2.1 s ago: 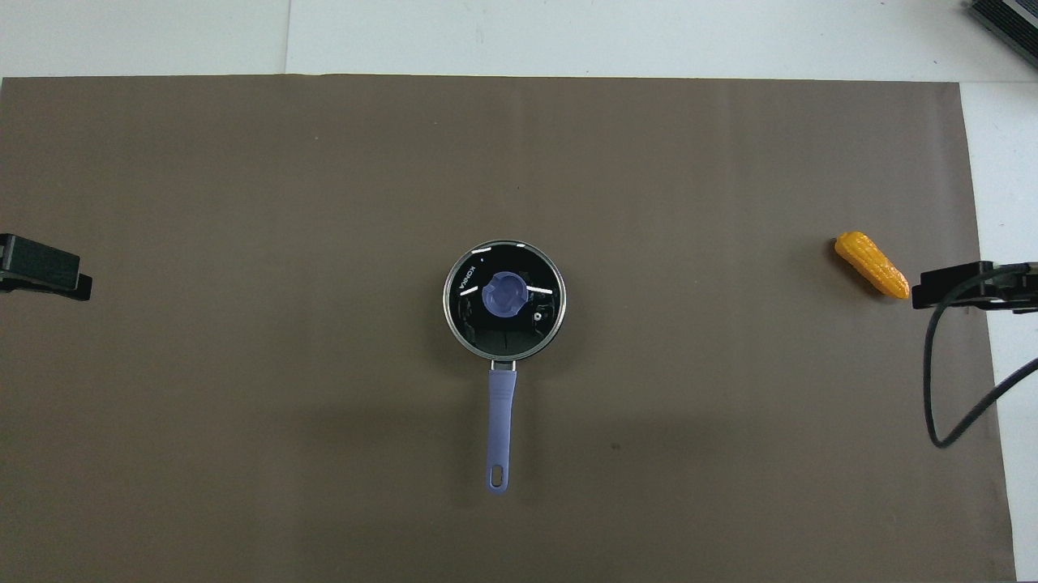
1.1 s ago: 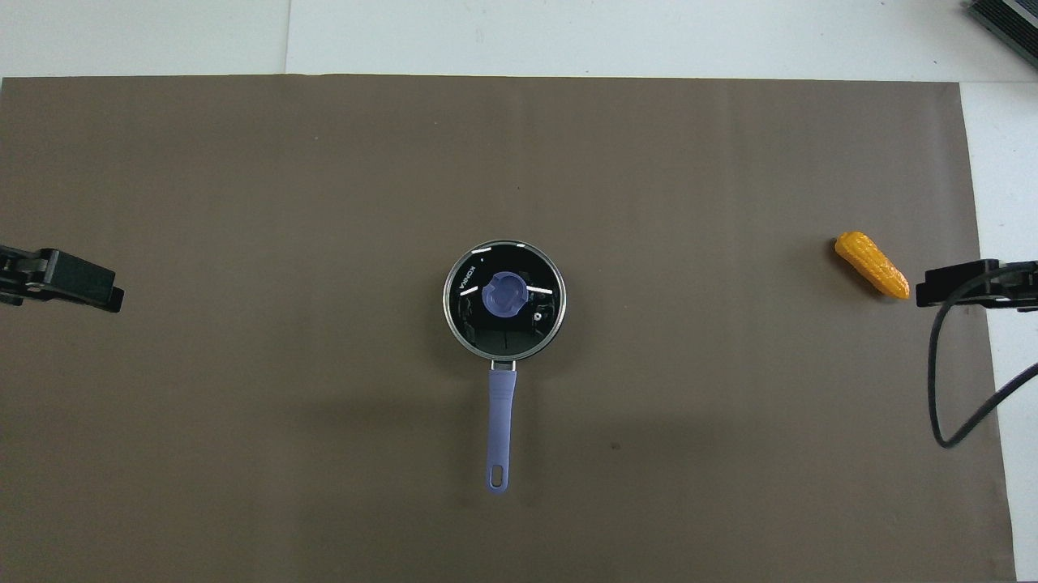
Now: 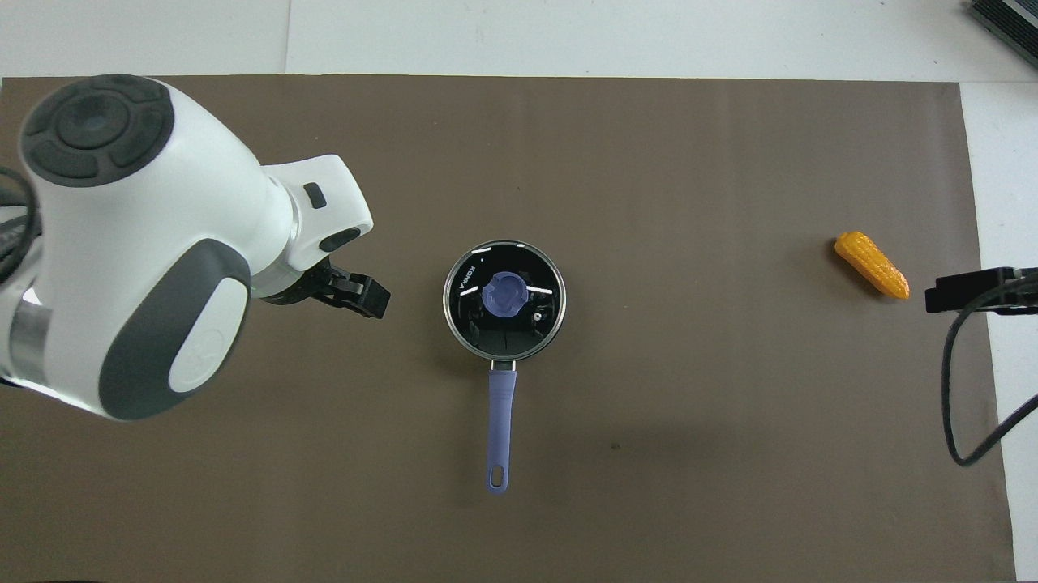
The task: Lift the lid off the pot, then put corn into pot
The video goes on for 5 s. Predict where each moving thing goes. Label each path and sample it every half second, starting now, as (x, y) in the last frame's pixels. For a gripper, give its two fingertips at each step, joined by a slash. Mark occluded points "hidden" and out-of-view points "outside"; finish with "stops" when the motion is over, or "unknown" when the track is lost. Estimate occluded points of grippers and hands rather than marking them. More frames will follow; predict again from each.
glass lid with blue knob: (504, 300) (504, 300) (504, 300) (504, 300) (504, 300) (503, 299) (484, 290) (423, 270) (321, 252) (226, 261) (207, 277)
yellow corn cob: (873, 264) (873, 264) (873, 264) (873, 264) (873, 264) (874, 258) (910, 237) (918, 240) (814, 234) (675, 257) (566, 282)
robot's left gripper: (365, 305)/(291, 281) (503, 313)/(435, 298) (534, 294)/(469, 284) (533, 289)/(469, 280) (530, 288)/(467, 279) (524, 286)/(472, 278) (510, 281)/(470, 276) (440, 252)/(397, 249) (335, 237)/(293, 228) (226, 251)/(189, 238) (214, 274)/(181, 262)
robot's right gripper: (1031, 302)/(934, 301) (964, 267)/(892, 285) (913, 232)/(864, 267) (905, 241)/(868, 279) (890, 249)/(862, 278) (877, 255)/(860, 267) (915, 235)/(894, 247) (935, 236)/(910, 246) (816, 234)/(789, 241) (690, 264)/(662, 267) (572, 285)/(545, 286)

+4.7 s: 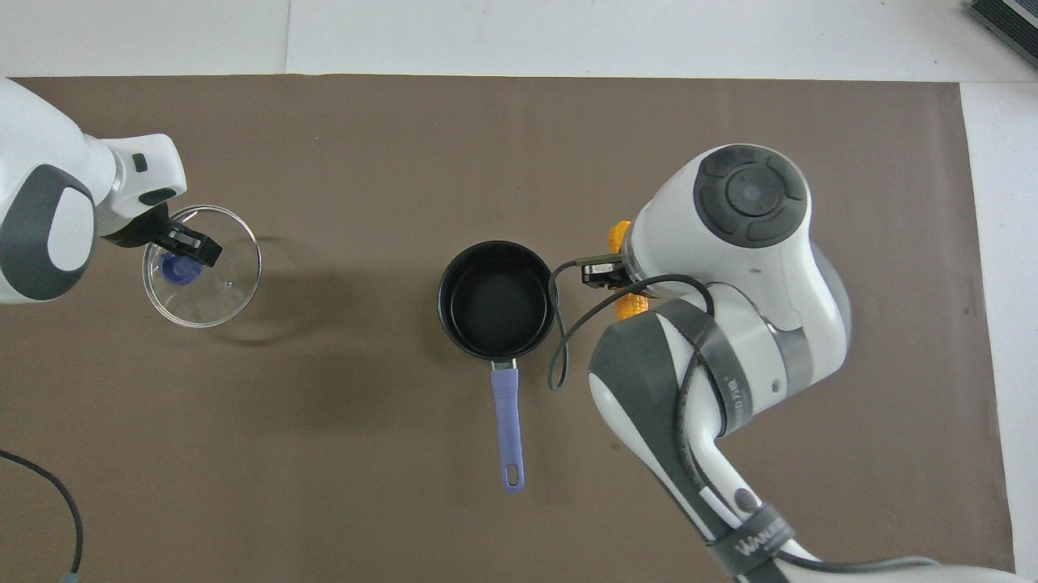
glass lid with blue knob: (201, 266) (211, 284) (214, 295) stops
yellow corn cob: (628, 270) (528, 290) (490, 298) (494, 300) (496, 302) (495, 304) stops
robot's left gripper: (209, 257)/(174, 244) (219, 280)/(187, 267) (224, 277)/(173, 258) (212, 235)/(149, 225) (149, 214)/(70, 211) (111, 240)/(23, 242) (91, 253)/outside (85, 259)/outside stops
robot's right gripper: (642, 279)/(614, 281) (531, 292)/(504, 291) (507, 297)/(482, 296) (510, 307)/(486, 306) (514, 307)/(491, 306) (514, 307)/(489, 306) (526, 310)/(480, 308) (559, 283)/(496, 276) (691, 240)/(620, 230) (870, 239)/(786, 230) (956, 258)/(864, 246)

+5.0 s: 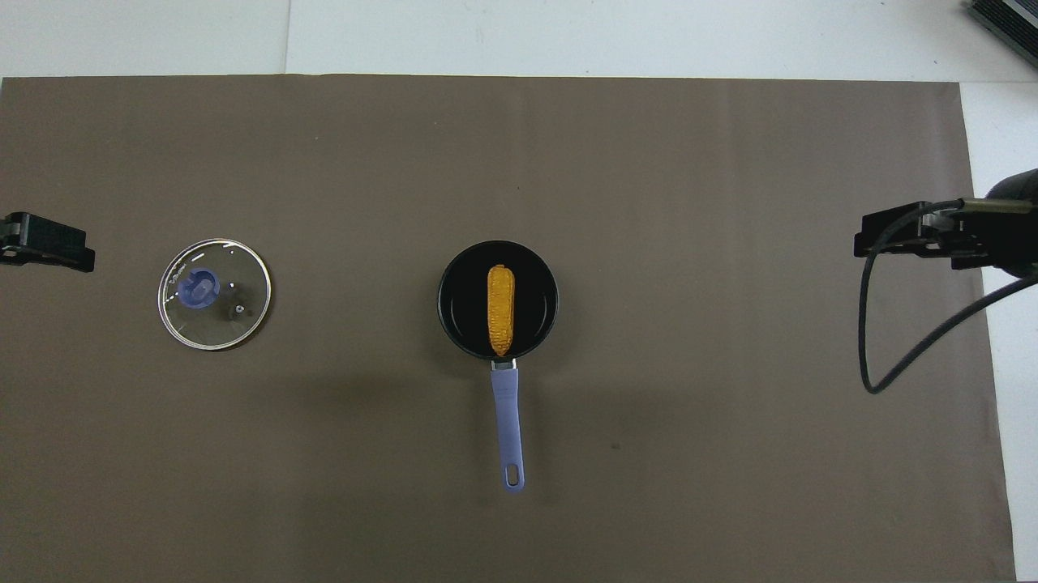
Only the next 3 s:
robot's right gripper: (954, 257)/(862, 246) (1012, 258)/(920, 249) (1023, 262)/(932, 252) (1025, 280)/(934, 274) stops

